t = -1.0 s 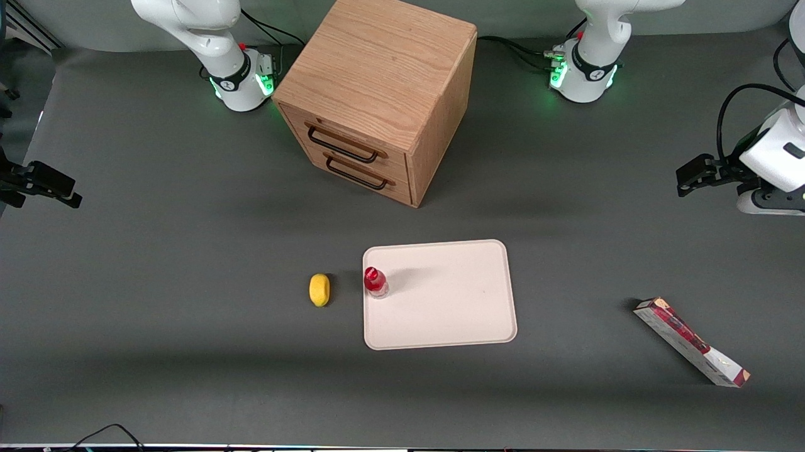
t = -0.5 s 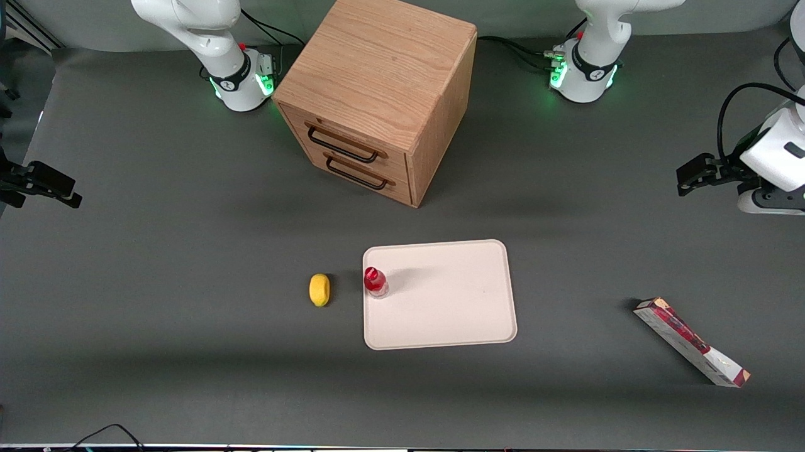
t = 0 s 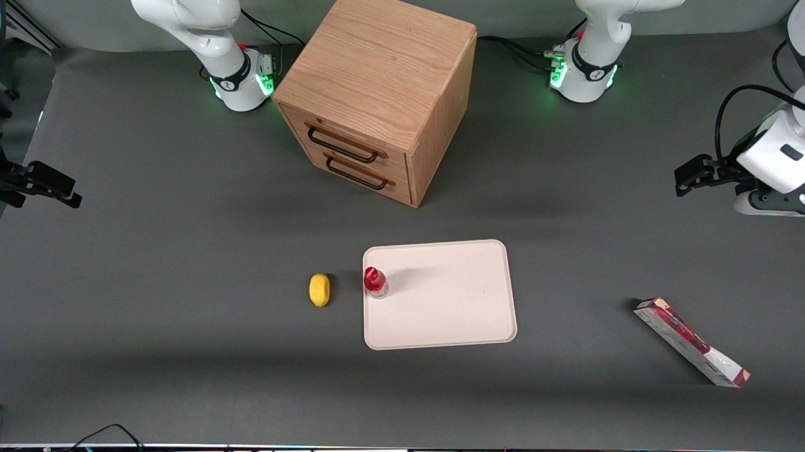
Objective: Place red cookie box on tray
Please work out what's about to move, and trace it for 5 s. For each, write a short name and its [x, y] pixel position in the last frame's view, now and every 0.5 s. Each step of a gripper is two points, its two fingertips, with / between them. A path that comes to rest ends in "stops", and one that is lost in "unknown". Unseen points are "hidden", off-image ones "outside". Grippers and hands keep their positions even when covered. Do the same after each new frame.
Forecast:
red cookie box: [692, 343] [692, 343] [692, 343] [692, 343] [692, 343] [692, 343] [692, 343] [693, 341] [698, 338] [703, 335] [694, 290]
gripper: [679, 192]/[734, 193] [678, 193]/[733, 194] [685, 206]/[737, 197] [702, 259]/[741, 234] [704, 311]/[737, 286] [688, 336]/[718, 313] [671, 346]/[699, 326] [676, 349]/[698, 332] [691, 343]/[695, 341] [694, 342]/[697, 340] [709, 309]/[713, 307]

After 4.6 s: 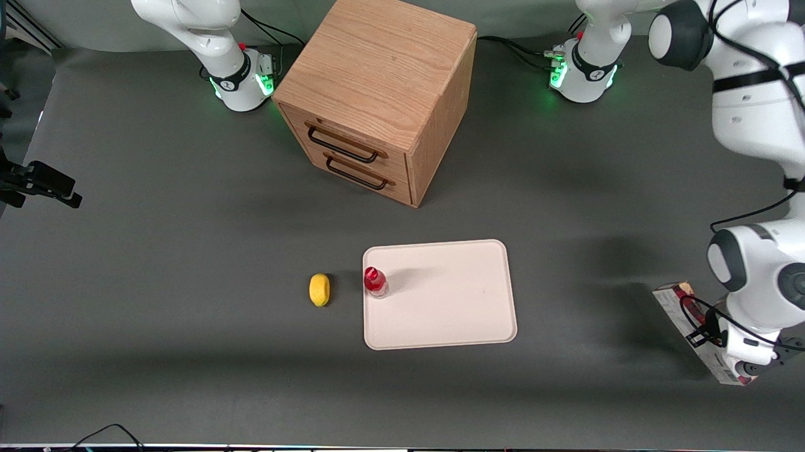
red cookie box: [704, 334] [691, 275] [678, 216] [636, 184] [541, 223] [505, 255] [493, 276] [486, 283] stops
gripper: [696, 338]/[700, 336] [711, 288]/[716, 286] [707, 191]/[712, 189] [611, 195]/[616, 195] [532, 231]/[537, 231] [498, 268]/[503, 268] [487, 280]/[491, 280] [480, 288]/[484, 288] [478, 293]/[491, 293] [473, 296]/[509, 298] [515, 279]/[558, 284]

